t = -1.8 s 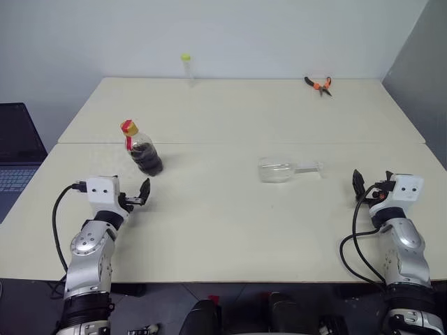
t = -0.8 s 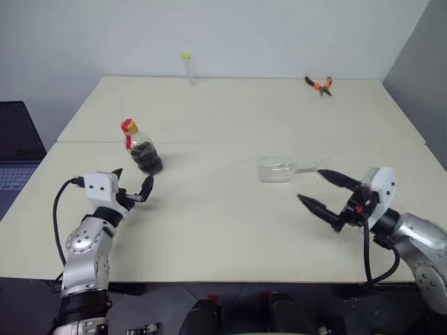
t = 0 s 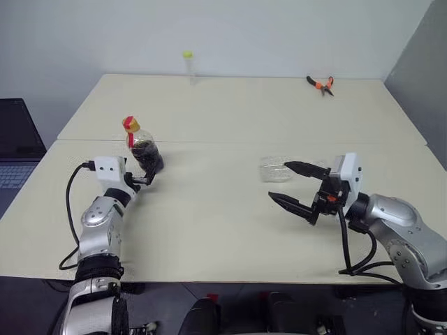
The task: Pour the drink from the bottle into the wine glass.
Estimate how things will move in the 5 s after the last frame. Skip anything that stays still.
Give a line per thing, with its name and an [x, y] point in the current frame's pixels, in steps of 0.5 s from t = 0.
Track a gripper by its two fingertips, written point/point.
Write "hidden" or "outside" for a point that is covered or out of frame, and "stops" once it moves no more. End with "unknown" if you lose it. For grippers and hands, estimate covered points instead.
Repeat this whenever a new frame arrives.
plastic bottle of dark drink: [144, 150] [145, 150] [167, 151] [218, 179] [246, 204] [249, 202] [251, 200] [256, 205] [255, 200] [255, 193] [256, 192]
yellow bottle cap with red tape: [129, 127] [131, 126] [156, 127] [215, 155] [251, 181] [254, 180] [256, 179] [262, 184] [261, 178] [260, 170] [261, 170]
left gripper: [126, 158]/[157, 162] [134, 150]/[161, 154] [161, 148]/[183, 153] [218, 176]/[231, 188] [253, 201]/[258, 218] [255, 199]/[261, 215] [258, 196]/[264, 213] [263, 200]/[268, 217] [262, 194]/[268, 210] [262, 186]/[268, 201] [263, 186]/[269, 200]
right gripper: [268, 193]/[284, 163] [264, 191]/[279, 162] [264, 193]/[279, 163] [263, 198]/[280, 167] [257, 196]/[275, 166] [255, 191]/[269, 168] [253, 186]/[262, 169] [259, 191]/[262, 175] [258, 188]/[266, 163] [249, 176]/[267, 151] [250, 172]/[266, 157]

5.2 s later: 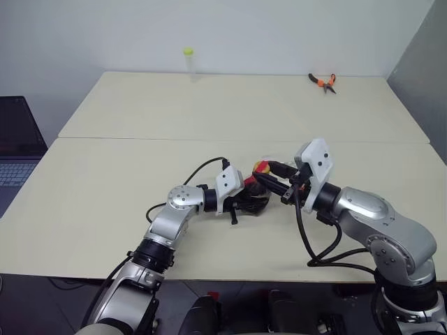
plastic bottle of dark drink: [256, 192] [260, 200] [262, 200] [264, 195] stops
yellow bottle cap with red tape: [261, 170] [266, 177] [268, 180] [271, 174] stops
left gripper: [263, 186]/[270, 200] [266, 194]/[272, 210] [267, 195]/[274, 211] [270, 189]/[277, 204] stops
right gripper: [252, 173]/[266, 162] [261, 186]/[267, 169] [269, 198]/[273, 169] [251, 172]/[273, 146] [254, 178]/[274, 151] [251, 181]/[272, 154] [266, 185]/[285, 159] [263, 187]/[278, 163] [261, 178]/[274, 166] [261, 173]/[275, 162] [258, 177]/[272, 161]

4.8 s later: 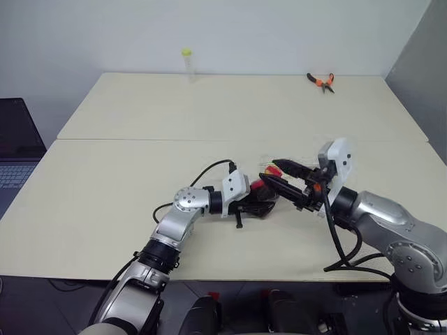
plastic bottle of dark drink: [264, 194] [264, 195] [264, 195] [264, 195] [265, 195] [265, 195] [265, 195] [269, 196] [272, 196] [263, 183] [215, 155]
yellow bottle cap with red tape: [272, 174] [272, 175] [272, 175] [272, 175] [272, 175] [272, 175] [276, 163] [317, 189] [342, 215] [339, 218] hidden
left gripper: [269, 188]/[275, 203] [269, 188]/[275, 204] [269, 188]/[275, 204] [269, 188]/[275, 204] [269, 188]/[276, 204] [269, 188]/[276, 204] [269, 188]/[276, 204] [275, 189]/[281, 205] [280, 189]/[285, 205] [268, 176]/[277, 190] [208, 151]/[226, 158]
right gripper: [258, 174]/[272, 161] [258, 181]/[273, 163] [262, 180]/[281, 160] [274, 184]/[294, 164] [274, 187]/[293, 165] [262, 181]/[278, 164] [265, 166]/[281, 156] [306, 189]/[321, 183] [331, 215]/[350, 208] [329, 220]/[353, 208] [271, 199]/[291, 173]

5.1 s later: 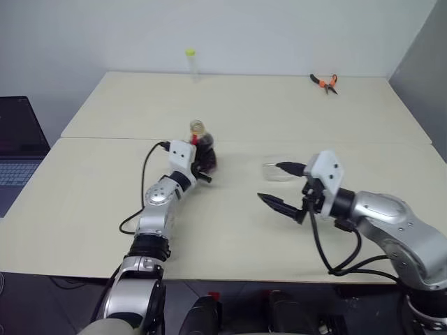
plastic bottle of dark drink: [203, 149] [189, 146] [175, 143] [170, 142] stops
clear wine glass: [288, 169] [288, 169] [288, 169] [288, 169] [288, 169] [288, 169] [276, 160] [260, 149] [245, 149] [242, 154] [248, 154]
left gripper: [194, 145]/[214, 151] [178, 147]/[201, 152] [162, 150]/[189, 154] [162, 167]/[189, 175] [202, 163]/[222, 184] [219, 161]/[235, 185] [210, 165]/[226, 189] [197, 170]/[213, 193] [190, 170]/[207, 193] [187, 163]/[203, 189] [185, 158]/[202, 184]
right gripper: [257, 193]/[275, 165] [254, 194]/[271, 165] [250, 195]/[268, 166] [285, 191]/[308, 166] [306, 181]/[318, 157] [305, 170]/[311, 148] [284, 166]/[291, 152] [259, 163]/[267, 158] [239, 167]/[248, 165] [236, 170]/[245, 168] [241, 170]/[251, 167]

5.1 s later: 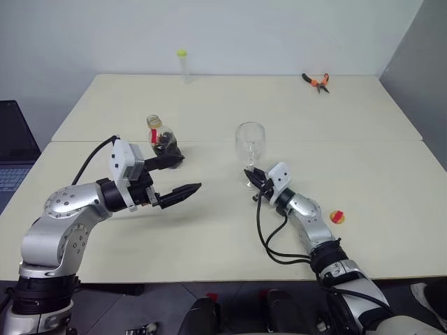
plastic bottle of dark drink: [170, 142] [170, 142] [170, 142] [170, 142] [170, 142] [170, 142] [170, 142] [170, 142] [170, 142] [172, 142] [188, 119]
clear wine glass: [250, 153] [241, 149] stops
left gripper: [185, 157]/[202, 184] [184, 158]/[201, 184] [182, 156]/[201, 182] [180, 153]/[200, 179] [172, 156]/[194, 179] [110, 163]/[144, 170] [145, 151]/[172, 159] [154, 140]/[182, 149] [159, 140]/[185, 148] [162, 142]/[182, 148] [178, 118]/[197, 126]
right gripper: [244, 169]/[253, 167] [235, 167]/[245, 164] [239, 175]/[253, 163] [247, 184]/[266, 167] [269, 193]/[289, 172] [263, 189]/[281, 160] [251, 203]/[266, 166] [248, 208]/[261, 169] [247, 205]/[261, 166] [246, 198]/[261, 160] [247, 169]/[270, 139]

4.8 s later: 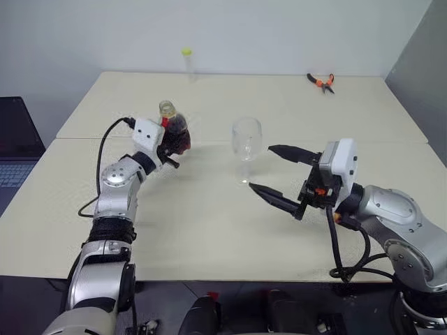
plastic bottle of dark drink: [175, 129] [206, 105] [212, 98] [217, 95] [221, 92] [221, 90] [218, 90] stops
left gripper: [166, 128]/[186, 135] [198, 102]/[214, 112] [207, 87]/[214, 107] [211, 82]/[215, 103] [216, 77]/[216, 100] [216, 75]/[214, 98] [213, 74]/[211, 97] stops
right gripper: [249, 183]/[268, 147] [244, 149]/[272, 127] [238, 144]/[266, 126] [236, 144]/[263, 126] [233, 144]/[261, 126] [231, 145]/[259, 126] [232, 145]/[261, 126] [237, 143]/[267, 123] [239, 147]/[268, 126] [238, 149]/[268, 128] [237, 150]/[266, 129]

